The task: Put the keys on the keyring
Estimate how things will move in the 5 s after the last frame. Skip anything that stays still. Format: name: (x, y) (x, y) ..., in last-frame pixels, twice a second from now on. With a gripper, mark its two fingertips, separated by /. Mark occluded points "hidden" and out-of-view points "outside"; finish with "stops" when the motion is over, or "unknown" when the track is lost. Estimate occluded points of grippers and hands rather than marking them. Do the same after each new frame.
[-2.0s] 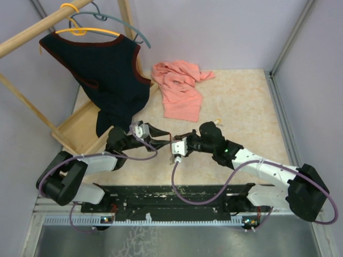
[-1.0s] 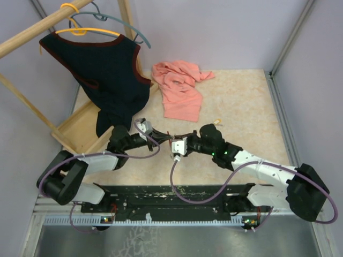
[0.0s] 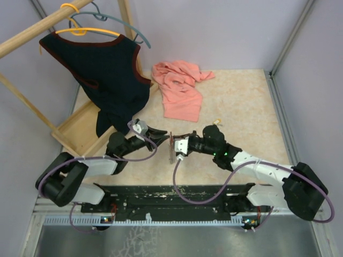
grey keyring holder with red handle: (171, 147) (170, 146) (171, 146) (172, 146) (172, 145) (169, 142) stops
key with red tag: (173, 143) hidden hidden hidden (174, 143) (169, 140) (169, 138) (170, 138) (166, 137) (167, 137) (164, 139)
robot's left gripper: (167, 132)/(169, 135) (168, 132)/(170, 139) (172, 136)/(172, 140) (172, 138)/(172, 138) (171, 134)/(171, 134) (170, 131)/(170, 131) stops
robot's right gripper: (173, 137)/(173, 136) (174, 137)/(174, 137) (174, 138)/(174, 137) (176, 138)/(176, 138) (176, 141)/(176, 141) (176, 136)/(176, 133) (171, 135)/(173, 131) stops

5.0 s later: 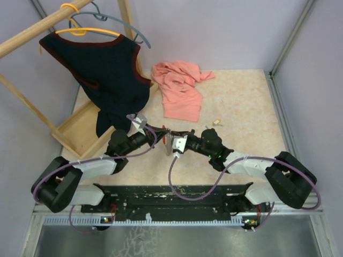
key with blue tag: hidden hidden hidden hidden (173, 136) (174, 137) (171, 137) (171, 137) (172, 137) (177, 134) (182, 131)
key with red tag: (164, 139) hidden hidden hidden hidden hidden hidden hidden (179, 154) (187, 149) (193, 145)
robot's left gripper: (169, 130)/(169, 130) (167, 131)/(169, 135) (165, 128)/(168, 135) (171, 127)/(172, 133) (173, 132)/(173, 132) (172, 131)/(172, 131) (170, 132)/(170, 132) (169, 131)/(169, 131) (159, 125)/(164, 131) (145, 124)/(158, 128) (126, 129)/(141, 129)
robot's right gripper: (171, 132)/(171, 131) (173, 131)/(173, 130) (174, 133)/(174, 133) (173, 134)/(173, 134) (174, 134)/(174, 133) (177, 133)/(177, 133) (173, 135)/(173, 135) (173, 135)/(173, 134) (179, 133)/(180, 133) (188, 137)/(189, 136) (200, 132)/(209, 129)

